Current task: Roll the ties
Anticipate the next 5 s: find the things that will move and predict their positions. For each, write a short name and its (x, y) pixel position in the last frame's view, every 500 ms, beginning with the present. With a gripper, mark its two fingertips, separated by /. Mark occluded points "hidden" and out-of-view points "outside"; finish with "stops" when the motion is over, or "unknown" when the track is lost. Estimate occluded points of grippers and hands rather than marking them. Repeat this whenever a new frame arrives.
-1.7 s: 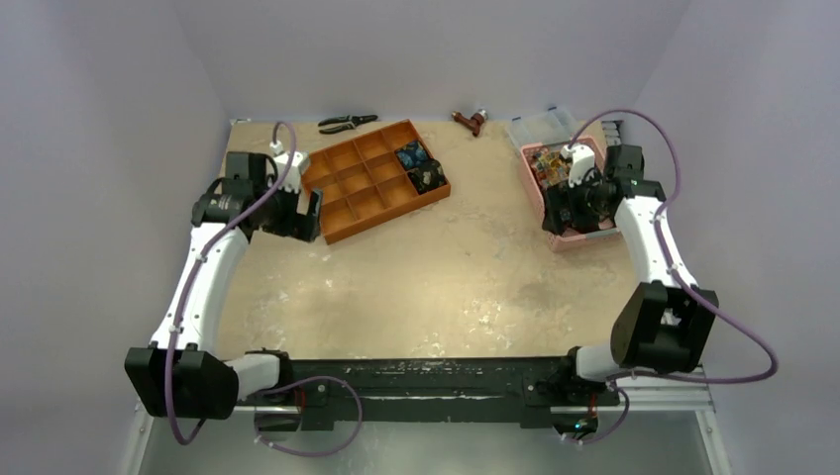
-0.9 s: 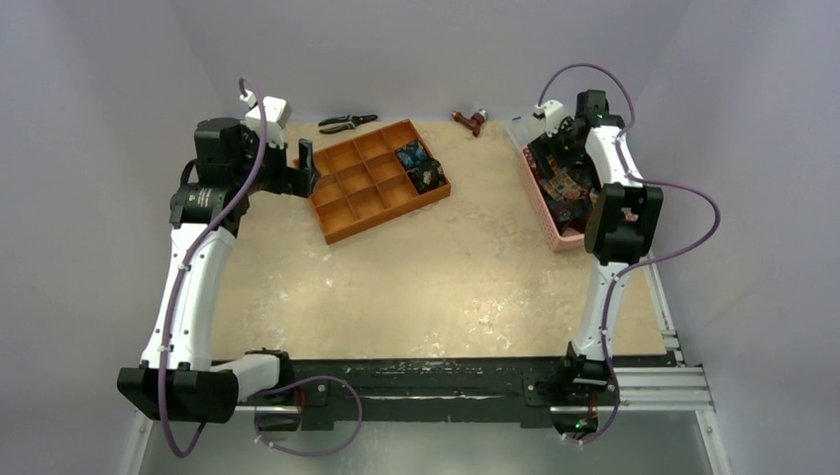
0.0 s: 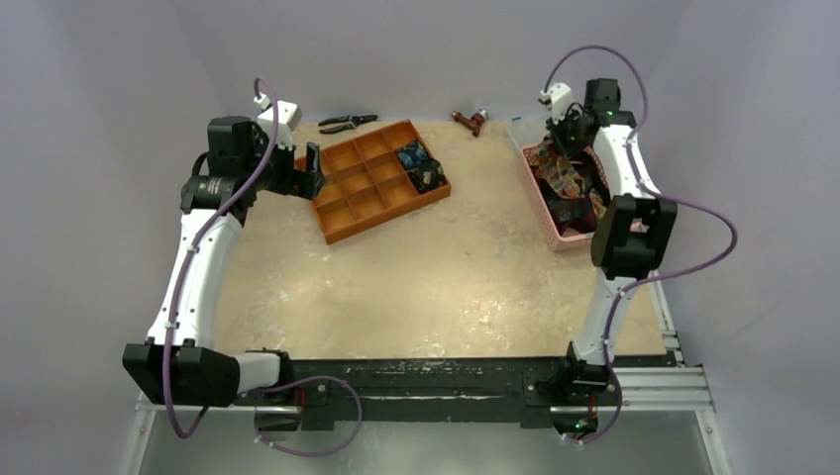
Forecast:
colourful patterned tie: (556, 172) (541, 145) (511, 136) (475, 151) (457, 206) (440, 260) (436, 273) (433, 269) (437, 274) (453, 298) (451, 298)
robot's left gripper: (287, 171)/(324, 180) (288, 169)/(326, 179) (292, 168)/(328, 178) (292, 164)/(329, 174) (301, 198)/(331, 220) (345, 271)/(353, 305) (353, 316)/(351, 353) (336, 315)/(336, 322) (288, 261)/(288, 261) (288, 270)/(302, 306) (307, 283)/(309, 311)
robot's right gripper: (558, 148)/(558, 148) (555, 103)/(555, 103) (505, 51)/(505, 51) (510, 112)/(514, 106) (531, 238)/(546, 208) (529, 274)/(541, 252) (523, 285)/(533, 271) (529, 288)/(534, 280) (563, 292)/(563, 292) (574, 298)/(581, 283) (557, 303)/(565, 281)

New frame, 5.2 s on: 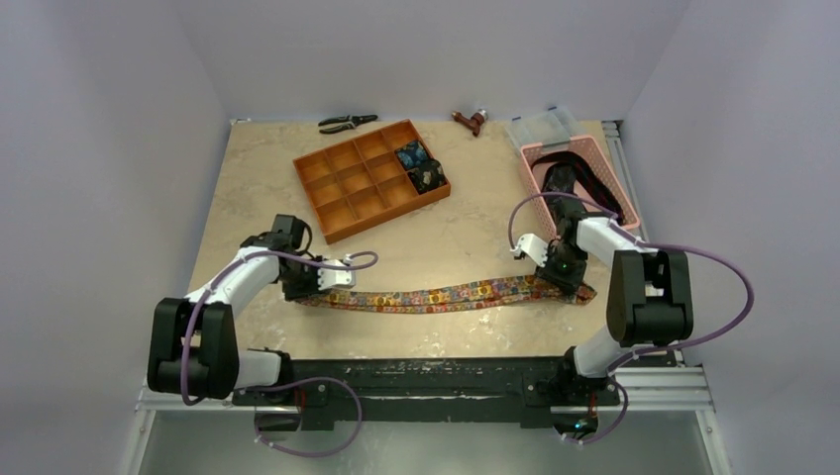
colourful patterned tie: (450, 298) (467, 285) stops
pink plastic basket: (580, 192) (580, 192) (579, 188) (577, 186) (577, 189) (576, 188) (574, 181) (576, 182) (556, 185) (504, 190) (501, 191)
dark tie: (576, 192) (576, 192) (575, 188) (576, 185) (575, 190) (574, 189) (571, 183) (573, 183) (552, 186) (501, 191) (500, 192)
robot's left gripper: (308, 291)/(308, 300) (323, 279)/(324, 285) (333, 279)/(335, 306) (327, 244)/(340, 278) (322, 245)/(336, 279) (322, 245)/(336, 278) (322, 246)/(337, 279) (323, 243)/(338, 276) (322, 243)/(337, 276) (321, 243)/(337, 275) (326, 228)/(344, 259)
robot's right gripper: (567, 293)/(569, 288) (604, 279)/(604, 278) (599, 293)/(606, 272) (615, 252)/(627, 238) (632, 222)/(641, 216) (627, 239)/(633, 235) (546, 245)/(549, 241) (653, 184)/(656, 183) (619, 228)/(622, 226) (522, 235)/(525, 230) (486, 191)/(489, 186)

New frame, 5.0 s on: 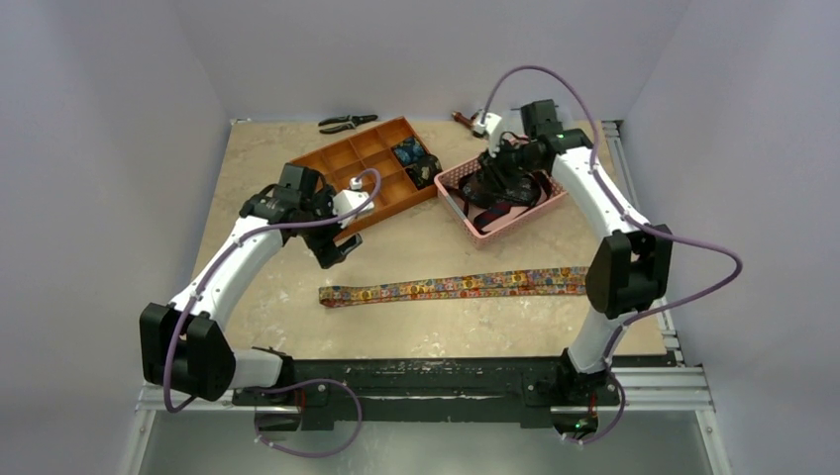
colourful patterned tie: (472, 285) (472, 285) (472, 285) (472, 285) (472, 285) (472, 285) (484, 285) (511, 278) (526, 270) stops
pink plastic basket: (501, 192) (509, 190) (532, 185) (554, 179) (550, 171) stops
dark tie: (500, 192) (507, 190) (529, 184) (551, 178) (549, 171) stops
robot's left gripper: (326, 228)/(344, 259) (315, 226)/(339, 252) (314, 225)/(339, 250) (315, 231)/(338, 258) (315, 228)/(339, 254) (329, 202)/(352, 231) (343, 275)/(346, 309) (368, 272)/(366, 294) (395, 257)/(394, 274) (374, 197)/(389, 233) (376, 233)/(377, 267)
robot's right gripper: (481, 189)/(483, 185) (430, 216)/(430, 214) (478, 158)/(482, 154) (510, 209)/(512, 206) (513, 204)/(516, 200) (516, 229)/(534, 201) (538, 290)/(549, 263) (575, 283)/(583, 263) (601, 272)/(610, 250) (591, 222)/(608, 191) (472, 220)/(488, 203)

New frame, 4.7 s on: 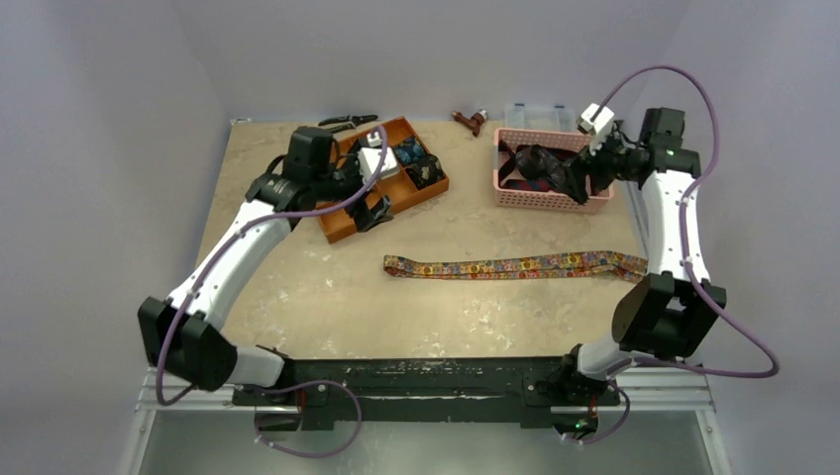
colourful patterned tie: (528, 268) (528, 268) (529, 267) (538, 263) (543, 261) (543, 261) stops
robot's left gripper: (377, 180)/(392, 216) (375, 248)/(372, 280) (386, 254)/(383, 280) (396, 246)/(396, 274) (416, 243)/(420, 270) (420, 262)/(423, 283) (425, 269)/(426, 274) (425, 265)/(426, 269) (425, 269)/(426, 274) (430, 269)/(431, 274) (425, 260)/(429, 284)
robot's right gripper: (557, 188)/(580, 161) (454, 250)/(462, 245) (443, 265)/(443, 265) (466, 268)/(466, 268) (487, 270)/(487, 269) (487, 270)/(487, 270) (479, 271)/(479, 271) (464, 268)/(467, 267) (449, 262)/(456, 261) (439, 267)/(446, 267) (443, 266)/(443, 266)

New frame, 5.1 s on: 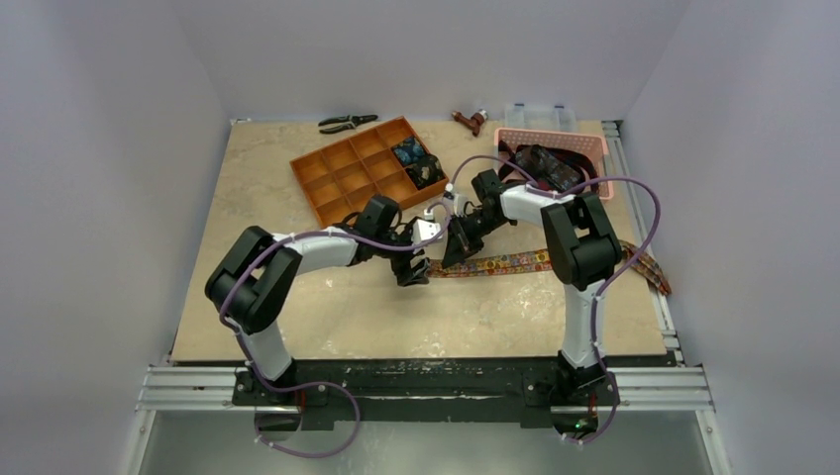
robot's left gripper: (424, 257)/(429, 282) (432, 259)/(436, 279) (425, 259)/(430, 280) (419, 262)/(423, 280) (427, 267)/(429, 276) (445, 263)/(447, 271) (440, 264)/(442, 271) (438, 263)/(440, 270) (439, 263)/(441, 271) (435, 258)/(441, 280) (442, 258)/(446, 276)

